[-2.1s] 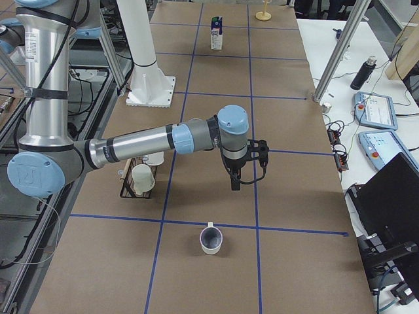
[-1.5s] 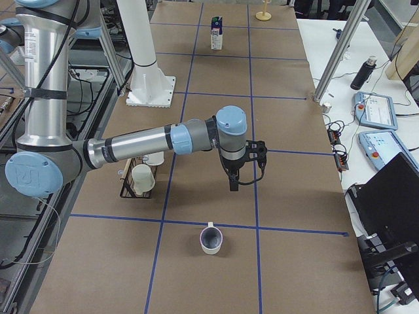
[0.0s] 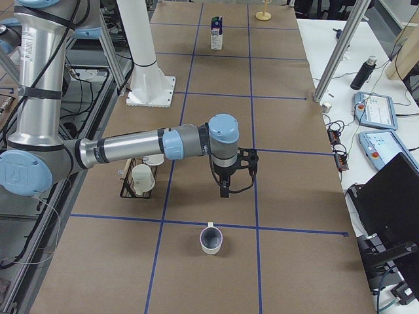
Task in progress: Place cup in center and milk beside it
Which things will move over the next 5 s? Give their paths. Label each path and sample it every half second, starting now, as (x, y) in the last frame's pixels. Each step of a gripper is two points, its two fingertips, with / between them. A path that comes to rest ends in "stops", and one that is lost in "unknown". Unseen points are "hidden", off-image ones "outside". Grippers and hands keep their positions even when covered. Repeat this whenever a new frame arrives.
white mug with dark interior: (211, 239) (211, 239) (211, 239) (211, 239) (211, 239) (211, 239) (212, 236) (230, 197) (249, 158) (255, 128) (252, 105)
robot's right gripper: (226, 174)/(226, 195) (221, 198)/(223, 220) (226, 222)/(230, 246) (224, 229)/(227, 254) (213, 236)/(216, 261) (208, 241)/(210, 266) (210, 241)/(212, 264) (216, 245)/(217, 248) (250, 185)/(250, 186) (263, 110)/(264, 111) (258, 85)/(258, 85)

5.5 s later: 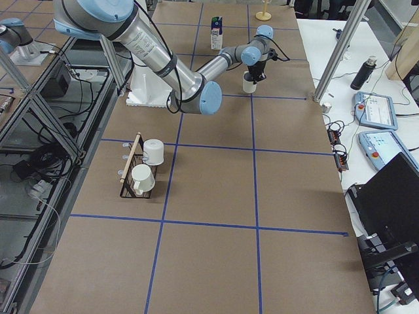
robot's left gripper: outside outside outside outside (226, 0)/(228, 6) (219, 7)/(221, 13) (217, 10)/(217, 16) (215, 12)/(215, 19) (215, 15)/(215, 22) (216, 18)/(216, 25) (216, 20)/(216, 26)
robot's right gripper: (254, 84)/(254, 84) (253, 88)/(253, 88) (252, 87)/(257, 92) (260, 80)/(270, 91) (259, 98)/(267, 111) (257, 101)/(266, 113) stops

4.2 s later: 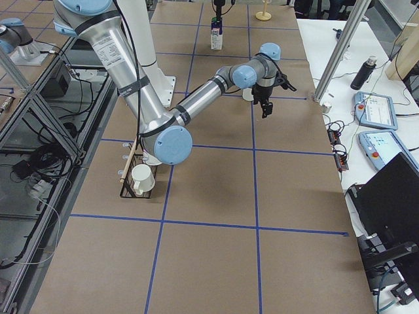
blue and white milk carton: (217, 33) (217, 33) (217, 33) (226, 37) (240, 45) (257, 60) (260, 70) (262, 72) stops
robot's left gripper: (216, 16)/(216, 23) (216, 19)/(216, 25) (216, 21)/(216, 26) (222, 22)/(223, 26) (242, 32)/(243, 37) (264, 48)/(266, 53) (261, 57)/(263, 62) (263, 59)/(265, 64) (265, 54)/(267, 63) (260, 34)/(263, 41) (244, 2)/(245, 8)
robot's right gripper: (255, 105)/(264, 117) (255, 103)/(263, 116) (255, 102)/(263, 115) (255, 110)/(261, 123) (240, 134)/(244, 150) (234, 143)/(238, 160) (234, 143)/(237, 161) (234, 144)/(237, 161) (234, 144)/(237, 161) (235, 143)/(238, 160) (237, 146)/(240, 164)

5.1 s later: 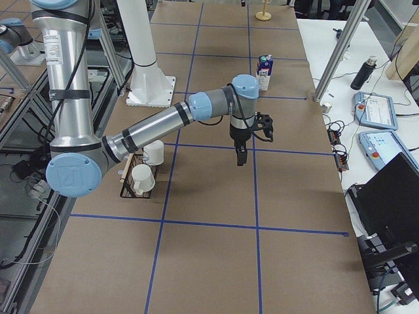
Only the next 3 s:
robot's left gripper: outside/(242, 5) outside stops
robot's right gripper: (237, 147)/(240, 165) (236, 154)/(240, 174) (232, 158)/(234, 179) (230, 159)/(232, 180) stops

